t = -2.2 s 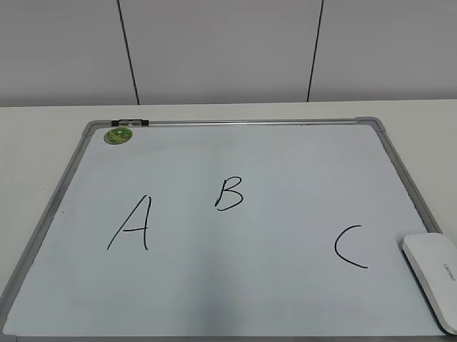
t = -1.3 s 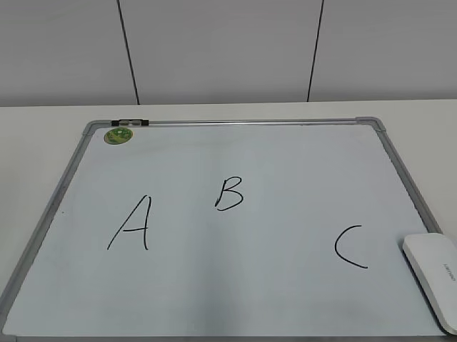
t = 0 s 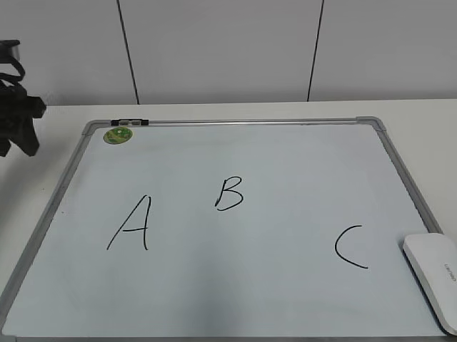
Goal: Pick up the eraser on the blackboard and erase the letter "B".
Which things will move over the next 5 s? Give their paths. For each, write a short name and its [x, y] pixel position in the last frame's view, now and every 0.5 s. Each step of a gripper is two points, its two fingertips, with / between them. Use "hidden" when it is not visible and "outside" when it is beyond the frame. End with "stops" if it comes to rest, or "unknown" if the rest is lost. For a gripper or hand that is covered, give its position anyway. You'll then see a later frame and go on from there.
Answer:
robot's left gripper: [22, 133]/[47, 132] [59, 164]/[81, 164] [52, 166]/[75, 167] [52, 181]/[74, 181] [65, 181]/[66, 181] stops
robot's right gripper: outside outside outside outside outside outside outside outside [427, 264]/outside [418, 279]/outside [428, 275]/outside

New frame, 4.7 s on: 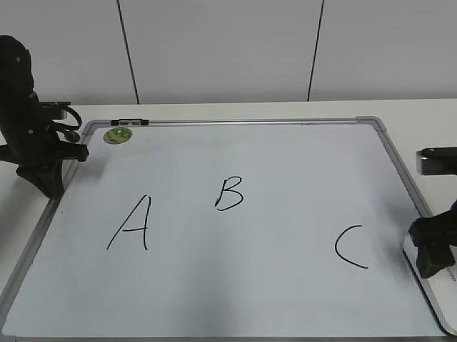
white eraser: [443, 282] [443, 282] [443, 282] [443, 282] [443, 282] [443, 282] [443, 282] [436, 245] [370, 211] [311, 187] [284, 183]
robot's right gripper: [424, 275]/outside [427, 280]/outside [422, 284]/outside [421, 282]/outside [421, 282]/outside [421, 284]/outside [424, 284]/outside [421, 254]/outside [349, 217]/[384, 209] [285, 181]/[314, 172] [269, 180]/[298, 172]

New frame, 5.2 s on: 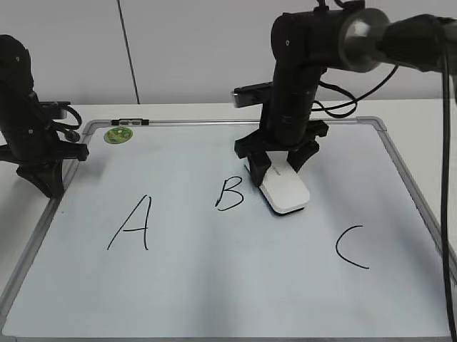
white eraser: [276, 183] [270, 188] [250, 197] [229, 208] [235, 205] [259, 191] [242, 199] [232, 205] [238, 201] [306, 178] [369, 170]
robot's right gripper: [259, 181]/[287, 172] [249, 187]/[276, 178] [230, 198]/[257, 186] [205, 214]/[232, 198] [217, 206]/[245, 191] [249, 188]/[277, 178] [221, 202]/[248, 188] [192, 218]/[221, 203] [214, 205]/[243, 191] [269, 163]/[298, 152] [375, 178]/[414, 172]

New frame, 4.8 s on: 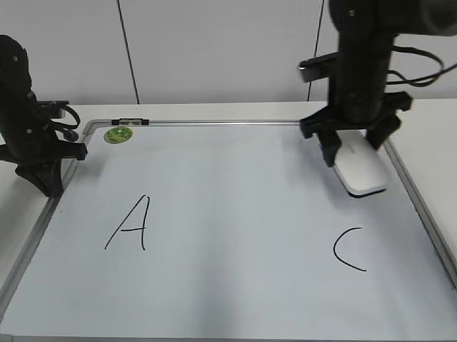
white eraser: [353, 162] [393, 184] [421, 199] [409, 193] [406, 197] [404, 204] stops
robot's left gripper: [68, 180]/[69, 180] [68, 180]/[69, 180] [68, 180]/[69, 180] [68, 180]/[69, 180] [68, 180]/[69, 180] [68, 180]/[69, 180] [65, 179]/[72, 179] [35, 157]/[74, 158] [28, 157]/[64, 158] outside/[29, 175] outside
robot's right gripper: [325, 159]/[359, 149] [398, 203]/[438, 204] [400, 195]/[438, 195] [388, 195]/[424, 196] [384, 192]/[418, 192] [380, 198]/[421, 199] [385, 197]/[429, 197] [391, 197]/[435, 197] [400, 187]/[439, 187] [417, 232]/outside [430, 212]/outside

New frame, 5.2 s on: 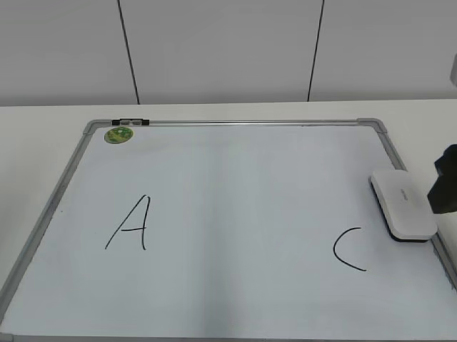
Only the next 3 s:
robot's right gripper: [436, 207]/outside outside outside stops

